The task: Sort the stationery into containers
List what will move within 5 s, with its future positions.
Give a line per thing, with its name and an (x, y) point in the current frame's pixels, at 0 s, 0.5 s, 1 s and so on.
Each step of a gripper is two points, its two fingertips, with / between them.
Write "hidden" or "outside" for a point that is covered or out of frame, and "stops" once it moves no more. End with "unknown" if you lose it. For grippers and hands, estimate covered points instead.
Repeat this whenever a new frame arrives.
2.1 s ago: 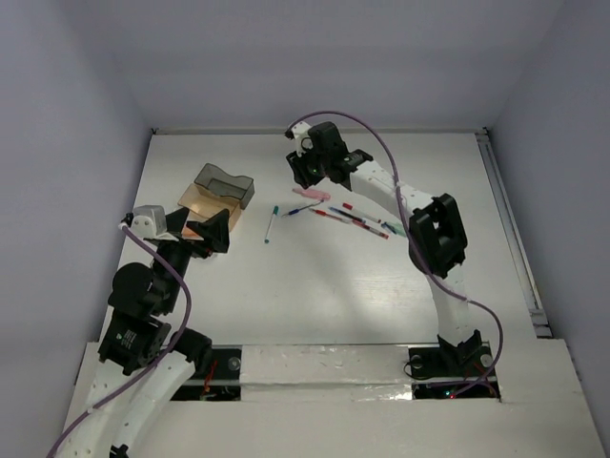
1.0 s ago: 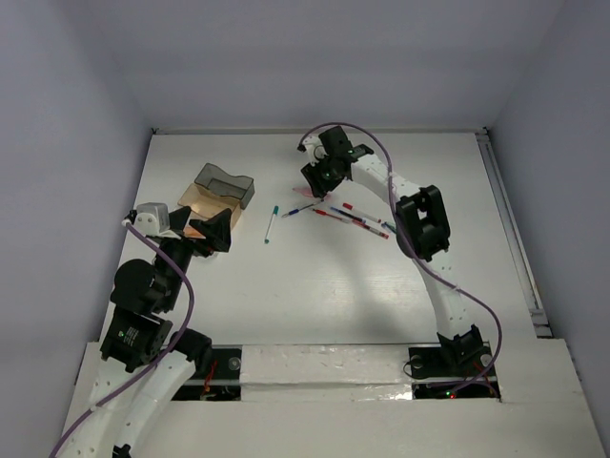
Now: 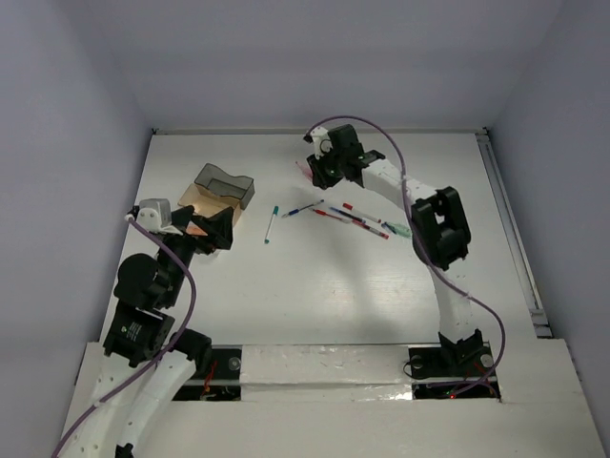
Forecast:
pink highlighter: (308, 175) (297, 195) (287, 210) (290, 213) (295, 215) (300, 215) (303, 213) (307, 234) (312, 247) stops
robot's left gripper: (195, 205)/(233, 206) (246, 213)/(271, 213) (278, 216)/(291, 216) (281, 207)/(288, 206) (282, 208)/(288, 208) (283, 211)/(292, 210) (279, 212)/(297, 213) (283, 220)/(302, 223) (301, 226)/(319, 233) (308, 230)/(319, 234) (307, 229)/(310, 230)
robot's right gripper: (313, 183)/(318, 179) (294, 205)/(298, 201) (292, 226)/(296, 223) (293, 232)/(297, 228) (296, 234)/(300, 230) (298, 231)/(302, 227) (302, 232)/(307, 228) (314, 249)/(319, 245) (316, 258)/(321, 253) stops

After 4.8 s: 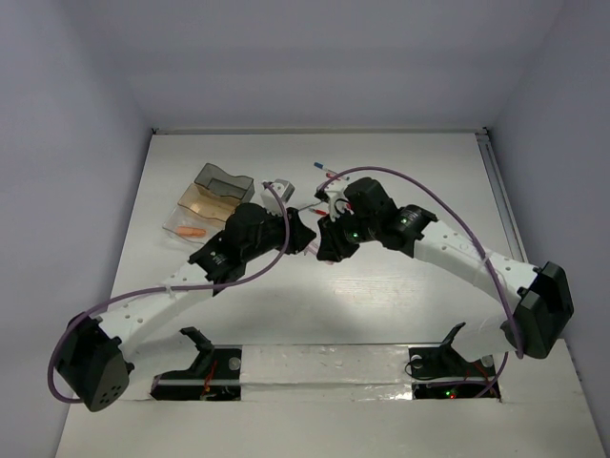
pink highlighter: (312, 249) (308, 242) (304, 236) (301, 230) (300, 226) (299, 224) (293, 225) (286, 226) (287, 228) (288, 229) (283, 226)
robot's left gripper: (310, 232)/(315, 234) (303, 224)/(306, 225) (295, 220)/(298, 220) (285, 216)/(286, 215) (285, 211)/(286, 210) (284, 213)/(285, 213) (288, 214)/(290, 213) (278, 211)/(279, 211) (274, 213)/(275, 213) (279, 216)/(279, 216) (279, 216)/(279, 216)
robot's right gripper: (316, 257)/(321, 253) (321, 249)/(326, 244) (322, 238)/(326, 232) (314, 236)/(317, 229) (310, 232)/(314, 226) (310, 232)/(314, 226) (300, 228)/(304, 222) (285, 224)/(297, 207) (300, 245)/(312, 225) (295, 234)/(297, 230) (294, 235)/(294, 233)

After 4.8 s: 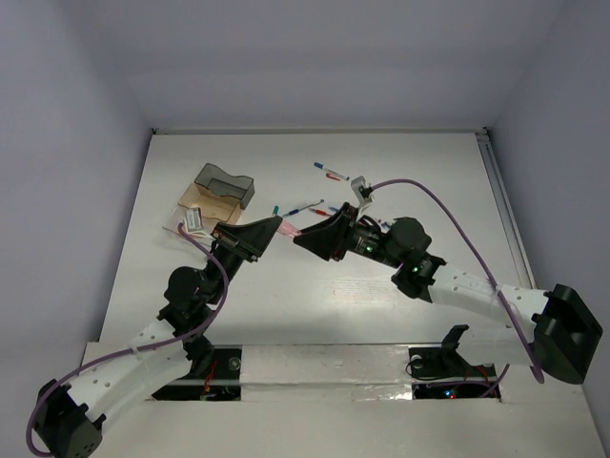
pink highlighter: (288, 229) (278, 222) (266, 215) (257, 206) (247, 200) (212, 208) (204, 216) (200, 220) (203, 235) (204, 238) hidden
robot's left gripper: (279, 216)/(280, 216) (276, 212)/(276, 212) (257, 203)/(257, 203) (257, 209)/(264, 208) (171, 210)/(191, 205) (165, 199)/(192, 192) (167, 191)/(193, 184) (161, 192)/(185, 185) (164, 191)/(189, 185) (179, 188)/(205, 186) (224, 203)/(253, 207)
robot's right gripper: (293, 236)/(295, 232) (288, 231)/(288, 229) (270, 217)/(271, 215) (271, 207)/(272, 206) (258, 205)/(259, 204) (211, 213)/(213, 212) (209, 221)/(211, 220) (199, 227)/(209, 221) (208, 229)/(218, 222) (308, 204)/(319, 202) (402, 208)/(419, 214)

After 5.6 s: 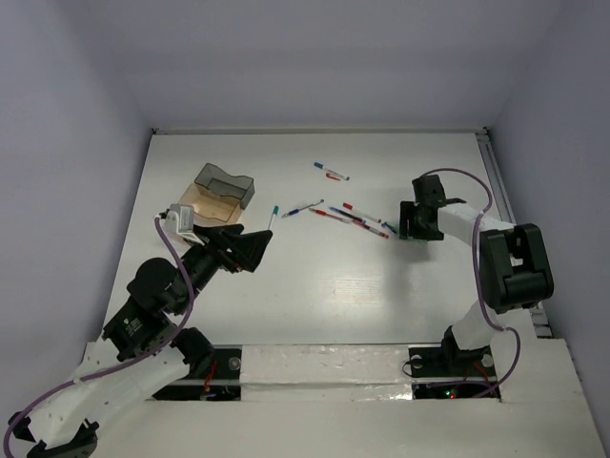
green highlighter: (404, 231) (402, 227) (400, 221) (407, 215) (407, 201) (377, 195) (330, 217) (320, 226) (319, 233) (317, 232) (315, 226)
robot's left gripper: (244, 225)/(272, 231) (247, 227)/(275, 234) (248, 228)/(275, 234) (250, 228)/(278, 233) (257, 230)/(285, 233) (286, 235)/(306, 237) (303, 229)/(313, 229) (310, 218)/(322, 217) (310, 214)/(314, 214) (307, 215)/(310, 215) (289, 215)/(306, 217)
robot's right gripper: (406, 237)/(428, 238) (402, 232)/(424, 231) (405, 232)/(418, 232) (405, 233)/(416, 233) (413, 218)/(419, 219) (367, 216)/(372, 215) (332, 239)/(337, 237) (324, 247)/(329, 245) (323, 252)/(327, 250) (326, 248)/(330, 245) (331, 233)/(336, 230)

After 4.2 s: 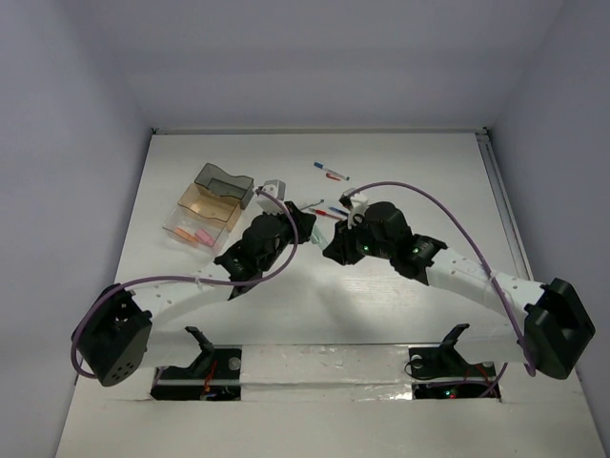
green highlighter: (318, 236) (316, 229) (314, 223) (311, 216) (308, 206) (305, 210) (303, 212) (302, 216) (301, 221) (301, 225) (301, 228)
robot's left gripper: (310, 214)/(313, 214) (303, 215)/(307, 216) (282, 214)/(302, 216) (279, 222)/(296, 223) (282, 226)/(296, 229) (288, 220)/(303, 226) (296, 220)/(301, 222) (297, 223)/(300, 225) (295, 234)/(299, 235) (296, 239)/(299, 241) (297, 243)/(301, 245)
robot's right gripper: (323, 253)/(327, 251) (328, 240)/(333, 237) (329, 229)/(333, 226) (326, 229)/(330, 226) (324, 217)/(329, 214) (322, 224)/(326, 221) (321, 226)/(325, 223) (323, 223)/(327, 220) (318, 203)/(322, 200) (311, 200)/(314, 197) (306, 203)/(309, 201)

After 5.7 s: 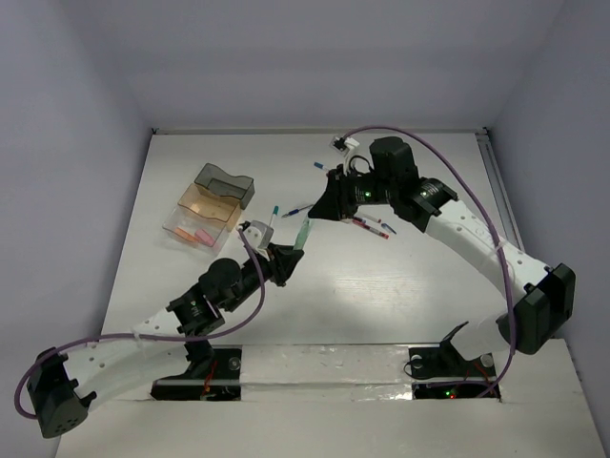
green highlighter: (302, 236) (304, 233) (304, 232) (304, 245) (295, 236) (280, 214) (248, 200) (213, 200) hidden hidden (193, 226)
robot's left gripper: (298, 247)/(302, 249) (305, 243)/(308, 245) (302, 240)/(305, 243) (303, 248)/(306, 251) (299, 252)/(303, 254) (295, 223)/(299, 224) (254, 207)/(258, 206) (206, 215)/(208, 212) (195, 221)/(198, 217) (196, 221)/(204, 211) (253, 211)/(264, 207)
robot's right gripper: (309, 216)/(312, 213) (311, 215)/(314, 213) (309, 216)/(312, 213) (306, 233)/(309, 230) (301, 240)/(304, 237) (299, 253)/(310, 244) (322, 258)/(336, 248) (324, 274)/(339, 266) (328, 272)/(342, 264) (333, 269)/(348, 261) (336, 263)/(351, 256)

